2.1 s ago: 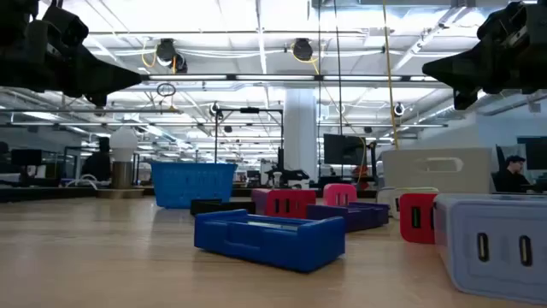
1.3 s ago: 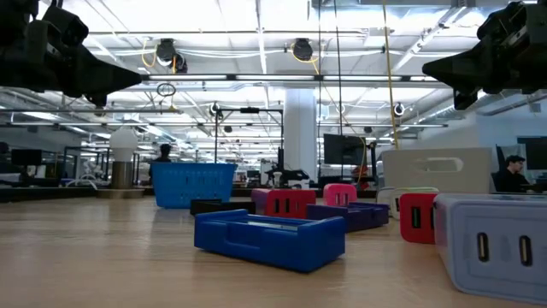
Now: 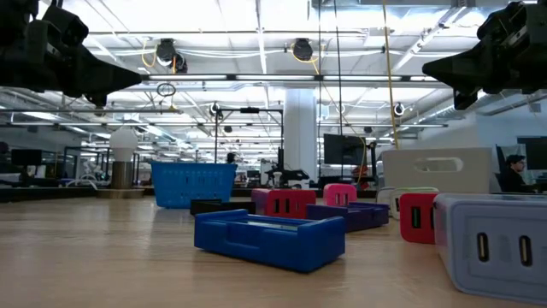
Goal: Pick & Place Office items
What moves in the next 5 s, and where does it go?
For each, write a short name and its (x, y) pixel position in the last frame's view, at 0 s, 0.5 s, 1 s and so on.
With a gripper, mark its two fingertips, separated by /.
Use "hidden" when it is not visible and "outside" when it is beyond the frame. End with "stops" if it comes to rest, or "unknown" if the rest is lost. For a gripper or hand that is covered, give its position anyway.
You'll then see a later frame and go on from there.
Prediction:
robot's left gripper: (142, 78)/(141, 77) (142, 59)/(141, 57) (141, 56)/(140, 54) (142, 57)/(141, 56) (142, 61)/(141, 60) (142, 62)/(141, 60) (142, 66)/(141, 64) (142, 66)/(141, 64) (142, 66)/(141, 64) (142, 67)/(141, 65) (142, 70)/(141, 68)
robot's right gripper: (426, 91)/(426, 92) (426, 91)/(426, 92) (426, 91)/(426, 92) (427, 91)/(426, 91) (426, 85)/(426, 85) (416, 45)/(416, 45) (403, 78)/(402, 78) (419, 135)/(399, 135) (427, 181)/(392, 175) (425, 187)/(388, 181) (424, 231)/(389, 220)

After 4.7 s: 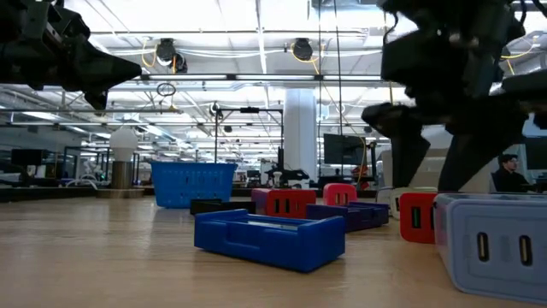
light green USB charger: (414, 204) (415, 204) (407, 154) (426, 77) (445, 1) (451, 15) (451, 28) (424, 48) (424, 113) (428, 151) hidden
robot's right gripper: (428, 209)/(392, 200) (419, 230)/(389, 220) (401, 173)/(380, 171) (412, 2)/(392, 14) outside/(436, 4) (462, 28)/(446, 36) (460, 41)/(445, 48) (419, 60)/(417, 61) (419, 123)/(418, 124) (429, 164)/(429, 163) (413, 182)/(414, 181)

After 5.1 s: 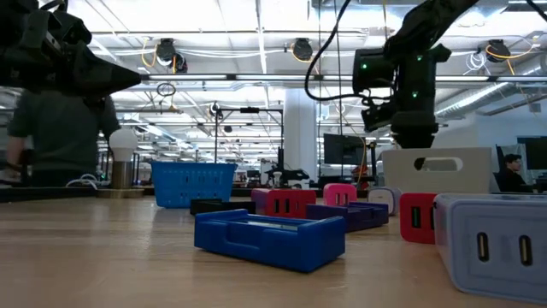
robot's left gripper: (141, 79)/(140, 77) (141, 79)/(140, 77) (141, 79)/(140, 77) (141, 79)/(140, 77) (141, 79)/(140, 77) (141, 79)/(140, 77) (141, 80)/(140, 78) (143, 80)/(142, 78) (183, 72)/(182, 71) (225, 99)/(224, 98) (235, 165)/(232, 164)
robot's right gripper: (408, 185)/(409, 185) (412, 201)/(412, 200) (411, 202)/(410, 201) (399, 150)/(399, 154) (393, 52)/(393, 53) (421, 59)/(421, 59) (419, 79)/(419, 79) (418, 88)/(418, 88) stops

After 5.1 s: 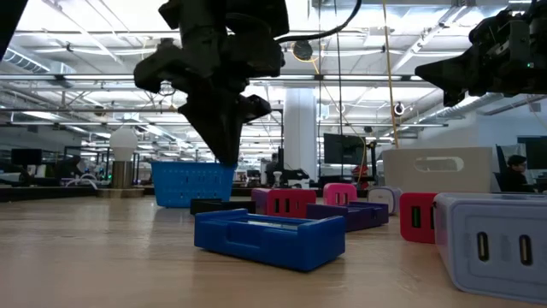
black rectangular case: (223, 209) (223, 209) (223, 209) (225, 208) (215, 139) (186, 23) (162, 0) (147, 3) (137, 20) (138, 38) (138, 26)
robot's left gripper: (236, 169)/(233, 169) (264, 169)/(219, 180) (251, 188)/(203, 198) (242, 219)/(207, 223) (224, 162)/(202, 162) outside outside outside (142, 19)/(137, 11) (145, 49)/(140, 44) (143, 26)/(138, 18)

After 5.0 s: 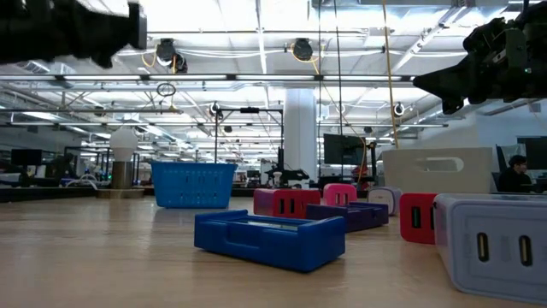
black rectangular case: (138, 26) (175, 9) (215, 97) (203, 158) (199, 193) (198, 198) stops
robot's left gripper: (143, 26)/(138, 18) (183, 14)/(184, 6) (219, 103)/(220, 101) (210, 163)/(209, 162) (205, 194)/(203, 196) (203, 198)/(200, 200) (218, 138)/(214, 138) (204, 19)/(201, 15) (157, 5)/(156, 4) (139, 23)/(139, 23) (135, 52)/(135, 52)

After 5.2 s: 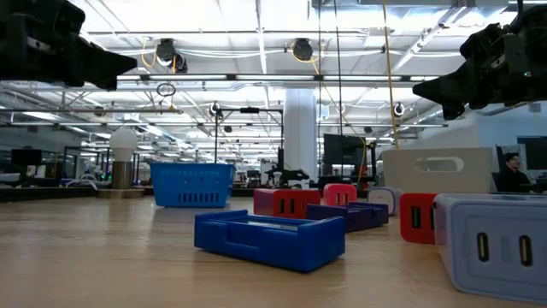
pink USB charger: (340, 197) (340, 197) (340, 197) (340, 197) (340, 197) (340, 197) (340, 197) (340, 197) (340, 197) (338, 172) (334, 125)
robot's left gripper: (136, 63)/(136, 63) (139, 88)/(139, 88) (141, 102)/(140, 101) (142, 104)/(141, 104) stops
robot's right gripper: (417, 110)/(417, 110) (417, 114)/(417, 114) (417, 116)/(417, 116) (416, 115)/(416, 115) (407, 75)/(407, 75) (392, 76)/(392, 76) (366, 119)/(361, 122) (337, 160)/(329, 159) (336, 199)/(329, 191) (332, 202)/(326, 196) (326, 186)/(322, 184)

